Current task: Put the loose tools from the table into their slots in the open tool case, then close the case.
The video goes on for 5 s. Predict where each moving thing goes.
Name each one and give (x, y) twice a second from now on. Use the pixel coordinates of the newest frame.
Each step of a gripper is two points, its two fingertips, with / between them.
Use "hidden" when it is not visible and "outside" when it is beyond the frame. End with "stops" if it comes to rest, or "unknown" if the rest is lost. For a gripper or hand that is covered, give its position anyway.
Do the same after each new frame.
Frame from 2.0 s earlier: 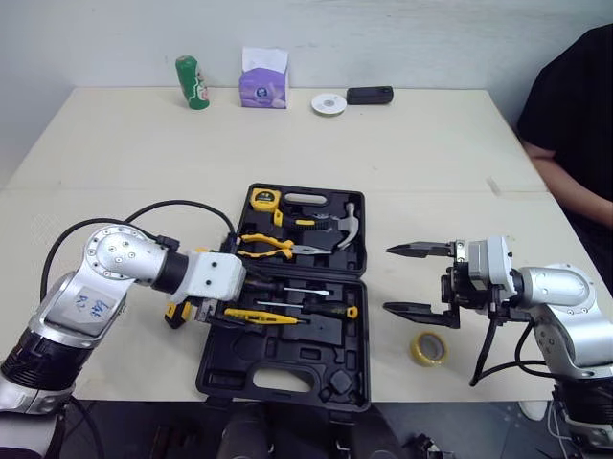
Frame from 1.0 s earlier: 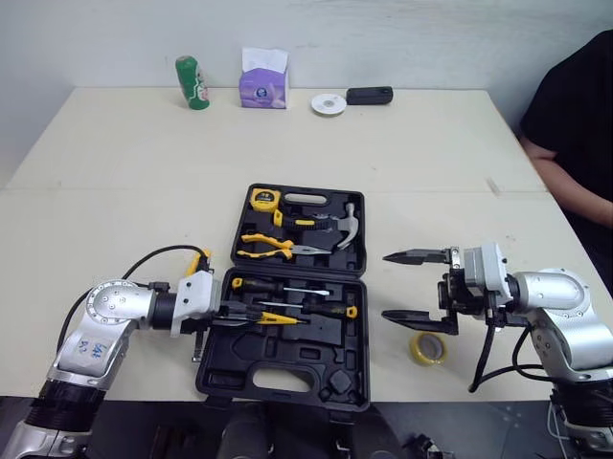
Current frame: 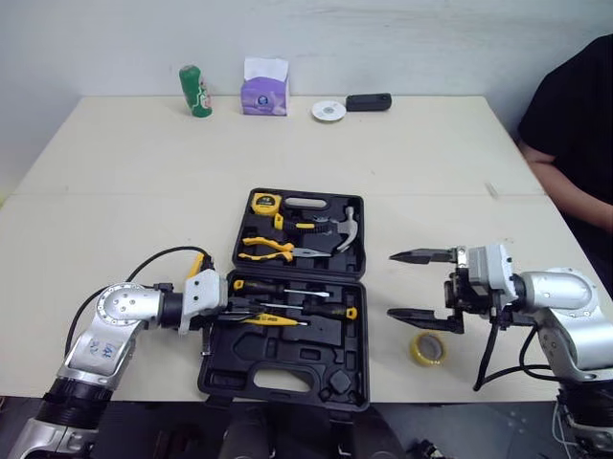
yellow voltage tester pen: (265, 319) (262, 321) (272, 320) (282, 318) (289, 317) stops
yellow utility knife: (189, 292) (185, 294) (197, 288) (209, 283) (217, 280) (216, 280) (220, 278) (222, 278) (220, 279) (220, 279) (227, 265)
yellow tape roll: (428, 349) (424, 348) (435, 355) (446, 362) (454, 367) stops
black plastic tool case: (290, 298) (286, 299) (297, 300) (308, 300) (316, 300) stops
left gripper: (266, 308)/(262, 314) (120, 246)/(157, 282) (83, 261)/(129, 289) (47, 277)/(101, 296) (44, 286)/(102, 300) (152, 280)/(195, 297) (199, 279)/(238, 291) (209, 272)/(247, 282) (208, 276)/(243, 283) (211, 277)/(236, 282) (222, 260)/(236, 274)
right gripper: (389, 257)/(387, 312) (533, 234)/(500, 273) (530, 235)/(497, 271) (527, 236)/(494, 268) (512, 232)/(481, 266) (460, 230)/(443, 280) (431, 247)/(423, 305) (415, 247)/(408, 307) (412, 244)/(405, 304) stops

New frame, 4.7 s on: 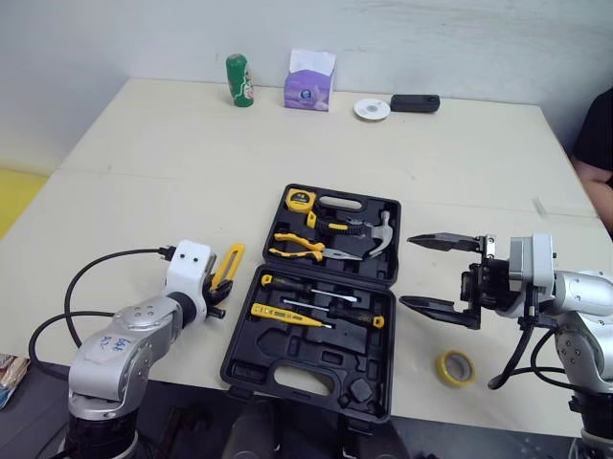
yellow utility knife: (220, 279) (232, 256) (284, 297) (308, 335) (310, 346) stops
left gripper: (214, 276)/(232, 281) (227, 249)/(239, 269) (282, 281)/(282, 312) (304, 319)/(299, 350) (303, 332)/(299, 360) (306, 330)/(302, 364) (308, 325)/(302, 369) (314, 319)/(306, 368) (329, 308)/(326, 339) (312, 342)/(310, 349) (315, 345)/(312, 353)
right gripper: (407, 239)/(398, 299) (411, 248)/(405, 306) (418, 277)/(418, 342) (420, 295)/(423, 361) (420, 301)/(422, 367) (422, 303)/(424, 369) (424, 302)/(427, 368) (426, 301)/(429, 366) (425, 297)/(427, 361) stops

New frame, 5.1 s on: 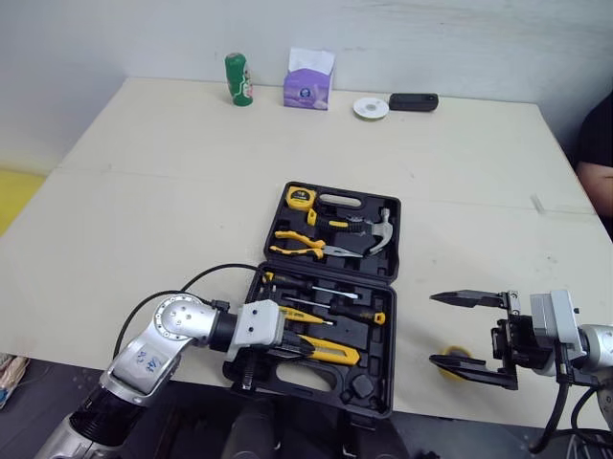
yellow voltage tester pen: (291, 315) (290, 317) (290, 317) (284, 318) (280, 318) (279, 320) (281, 318) stops
yellow tape roll: (456, 365) (454, 365) (454, 365) (448, 360) (445, 359) (444, 359) (445, 360) stops
black plastic tool case: (318, 298) (317, 301) (317, 301) (310, 301) (306, 300) (304, 301) (306, 300) stops
left gripper: (315, 346)/(312, 354) (315, 348)/(312, 355) (246, 262)/(255, 292) (79, 282)/(115, 301) (6, 276)/(54, 291) (91, 239)/(128, 267) (213, 226)/(228, 272) (279, 265)/(280, 329) (291, 277)/(290, 343) (301, 286)/(299, 355) (302, 287)/(300, 356)
right gripper: (429, 297)/(429, 359) (431, 295)/(429, 356) (533, 265)/(507, 311) outside outside (611, 254)/(570, 288) (558, 265)/(532, 302) (474, 308)/(460, 353) (462, 317)/(453, 351) (453, 330)/(447, 353) (448, 339)/(447, 353)

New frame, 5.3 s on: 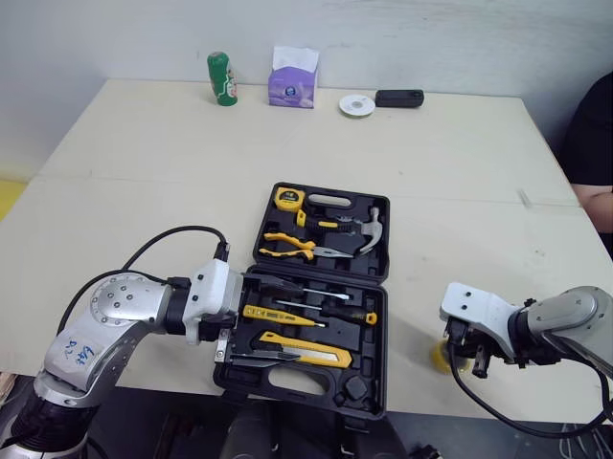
yellow tape roll: (450, 358) (447, 344) (385, 346) (357, 375) (357, 383) (360, 381) (354, 384) stops
left gripper: (304, 288)/(301, 357) (305, 286)/(303, 354) (294, 293)/(293, 361) (282, 304)/(280, 371) (278, 309)/(277, 375) (278, 309)/(276, 375) (276, 307)/(274, 373) (274, 305)/(272, 371) (270, 308)/(268, 373) (270, 308)/(268, 373) (231, 270)/(241, 318)
right gripper: (445, 341)/(447, 351) (443, 330)/(444, 339) (381, 328)/(380, 338) (354, 356)/(353, 366) (354, 363)/(354, 373) (356, 361)/(356, 372) (352, 348)/(352, 384) (359, 345)/(365, 380) (343, 382)/(344, 389) (338, 387)/(339, 394) (362, 336)/(363, 342)

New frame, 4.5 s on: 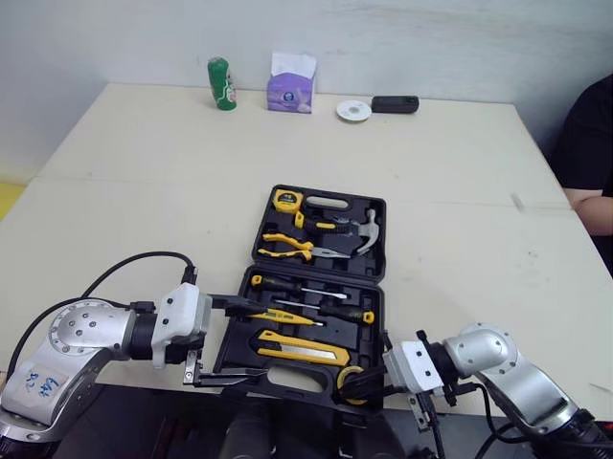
yellow voltage tester pen: (282, 317) (283, 317) (284, 317) (281, 316) (276, 314) (274, 311) (274, 308) (274, 306) (272, 304) stops
yellow utility knife: (300, 350) (301, 350) (302, 351) (298, 349) (293, 345) (292, 342) (293, 338) (294, 334) (293, 333) stops
yellow tape roll: (355, 385) (356, 386) (357, 387) (353, 385) (349, 381) (348, 376) (349, 369) (351, 363) (351, 360) stops
black plastic tool case: (307, 299) (309, 299) (310, 299) (306, 297) (302, 295) (300, 292) (300, 289) (300, 286) (298, 284) stops
left gripper: (270, 308)/(268, 373) (231, 270)/(241, 318) (192, 232)/(213, 263) (206, 238)/(221, 258) (234, 254)/(238, 266) (239, 251)/(243, 261) (228, 236)/(241, 249) (217, 221)/(240, 237) (245, 226)/(249, 234) (255, 228)/(252, 235) (257, 228)/(253, 236)
right gripper: (338, 387)/(339, 394) (362, 336)/(363, 342) (386, 284)/(386, 291) (384, 276)/(384, 283) (375, 279)/(376, 287) (373, 272)/(374, 280) (375, 259)/(376, 265) (378, 246)/(378, 250) (361, 238)/(361, 244) (355, 237)/(356, 243) (353, 234)/(355, 241)

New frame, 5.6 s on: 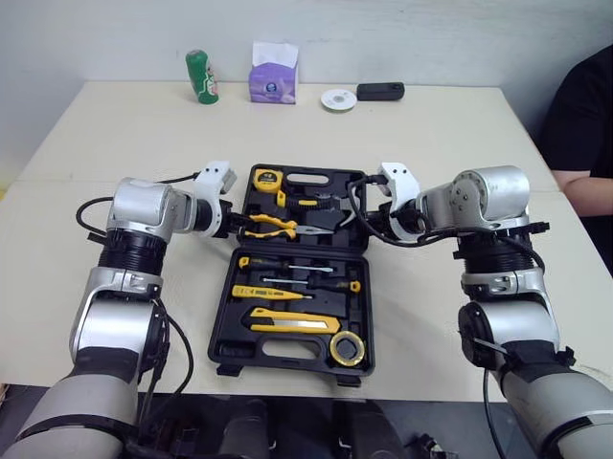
yellow voltage tester pen: (271, 294) (271, 278) (270, 267) (268, 265) hidden hidden hidden hidden hidden hidden hidden
yellow utility knife: (290, 321) (290, 303) (289, 290) (286, 289) hidden hidden hidden hidden hidden hidden hidden
yellow tape roll: (347, 349) (345, 326) (344, 309) (339, 310) hidden hidden hidden hidden hidden hidden hidden
black plastic tool case: (297, 273) (296, 247) (294, 226) (291, 268) (292, 277) (293, 277) (296, 279) (304, 283) (319, 287) (323, 285) (318, 283)
left gripper: (259, 223)/(254, 233) (244, 207)/(244, 218) (225, 194)/(233, 205) (201, 221)/(217, 234) (175, 226)/(194, 242) (196, 210)/(201, 216) (223, 211)/(226, 217) (243, 228)/(243, 235) (240, 256)/(240, 265) (230, 255)/(231, 260) (254, 252)/(253, 259)
right gripper: (349, 220)/(351, 230) (355, 207)/(354, 217) (363, 197)/(357, 207) (383, 218)/(370, 239) (401, 254)/(386, 282) (386, 307)/(383, 316) (376, 324)/(375, 330) (365, 341)/(364, 347) (377, 317)/(375, 324) (392, 298)/(389, 304) (393, 286)/(389, 293)

